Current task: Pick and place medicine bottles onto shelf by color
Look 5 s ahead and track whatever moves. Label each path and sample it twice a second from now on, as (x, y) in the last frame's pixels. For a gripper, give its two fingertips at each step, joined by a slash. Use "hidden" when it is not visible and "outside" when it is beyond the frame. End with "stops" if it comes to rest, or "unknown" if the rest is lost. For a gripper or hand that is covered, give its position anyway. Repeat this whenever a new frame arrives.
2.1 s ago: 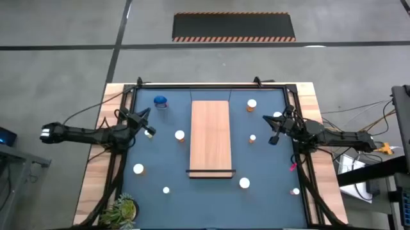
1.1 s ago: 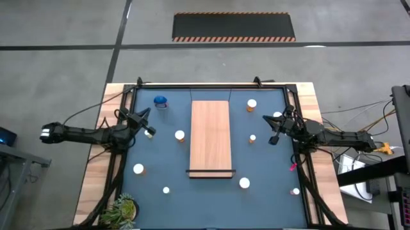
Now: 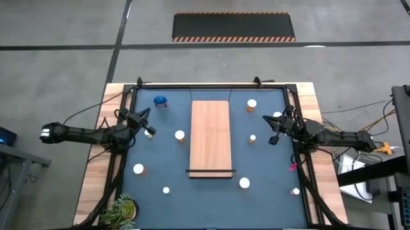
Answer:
robot's left gripper: (151, 110)/(151, 110) (151, 110)/(151, 110) (151, 110)/(151, 110) (151, 110)/(151, 110) (160, 116)/(161, 117) (161, 115)/(161, 115) (161, 113)/(161, 113) (169, 112)/(169, 112) (179, 114)/(179, 114) (182, 125)/(182, 128) (178, 124)/(180, 134)

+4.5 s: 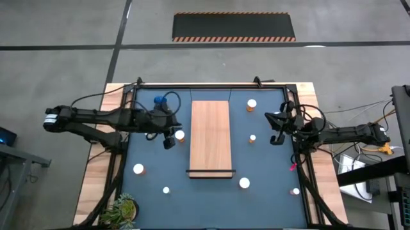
large orange bottle with white cap: (180, 136) (180, 136) (180, 136) (180, 136) (180, 136) (180, 137) (180, 136) (184, 128) (195, 111) (198, 104) (198, 105)
robot's left gripper: (182, 125)/(182, 128) (178, 124)/(180, 134) (180, 131)/(180, 141) (181, 130)/(181, 140) (180, 131)/(181, 141) (180, 132)/(181, 141) (180, 133)/(180, 140) (185, 122)/(186, 130) (196, 106)/(198, 113) (195, 100)/(197, 107) (197, 101)/(198, 109)

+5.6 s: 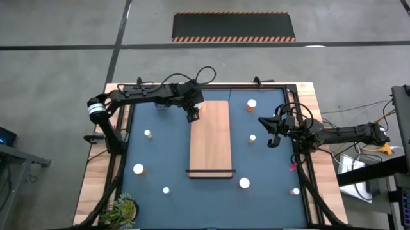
robot's left gripper: (196, 101)/(198, 109) (195, 99)/(197, 110) (196, 108)/(197, 115) (198, 111)/(198, 111) (197, 109)/(197, 109) (199, 115)/(199, 115) (198, 120)/(198, 120) (178, 115)/(178, 115) (171, 115)/(171, 115) (167, 107)/(167, 107) (166, 105)/(166, 105)
robot's right gripper: (253, 121)/(253, 121) (253, 121)/(253, 121) (253, 121)/(253, 121) (253, 121)/(253, 121) (253, 122)/(253, 122) (253, 122)/(253, 122) (252, 119)/(252, 119) (235, 116)/(235, 116) (246, 108)/(246, 108) (255, 103)/(255, 103) (250, 104)/(258, 101)

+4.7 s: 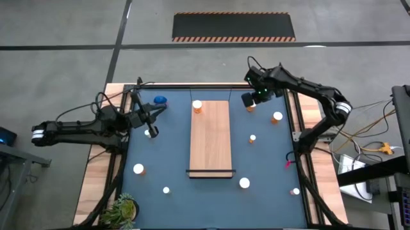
large orange bottle with white cap: (251, 105) (251, 105) (251, 105) (252, 105) (254, 105) hidden hidden (212, 105) stops
robot's right gripper: (256, 102)/(258, 101) (247, 105)/(258, 102) (246, 105)/(257, 101) (248, 105)/(255, 102) (251, 105)/(258, 101) (235, 121)/(239, 114) (217, 117)/(220, 110) (210, 111)/(214, 104) (210, 110)/(214, 102) (212, 108)/(217, 99) (220, 118)/(220, 115)

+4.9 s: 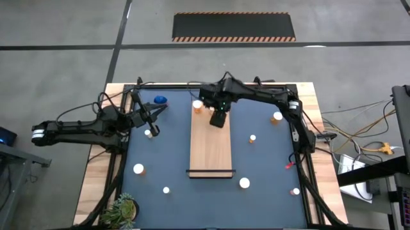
robot's right gripper: (220, 116)/(221, 112) (215, 114)/(215, 114) (214, 110)/(214, 110) (218, 112)/(218, 112) (233, 124)/(233, 124) (254, 136)/(255, 135) (254, 143)/(259, 134) (251, 142)/(255, 134) (249, 141)/(253, 134) stops

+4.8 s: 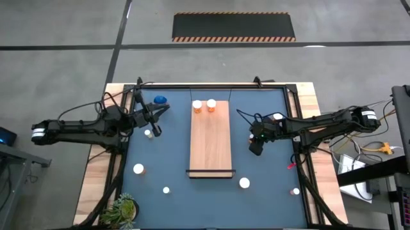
small orange bottle with white cap: (252, 139) (250, 136) (241, 129) (222, 134) (216, 137) (212, 140) (208, 143) stops
robot's right gripper: (249, 139)/(251, 136) (248, 137)/(249, 134) (238, 130)/(240, 126) (218, 136)/(219, 131) (210, 144)/(211, 140) (207, 146)/(208, 142) (206, 146)/(207, 141) (206, 144)/(208, 138) (216, 142)/(216, 141) (209, 144)/(209, 144) (209, 144)/(209, 144)

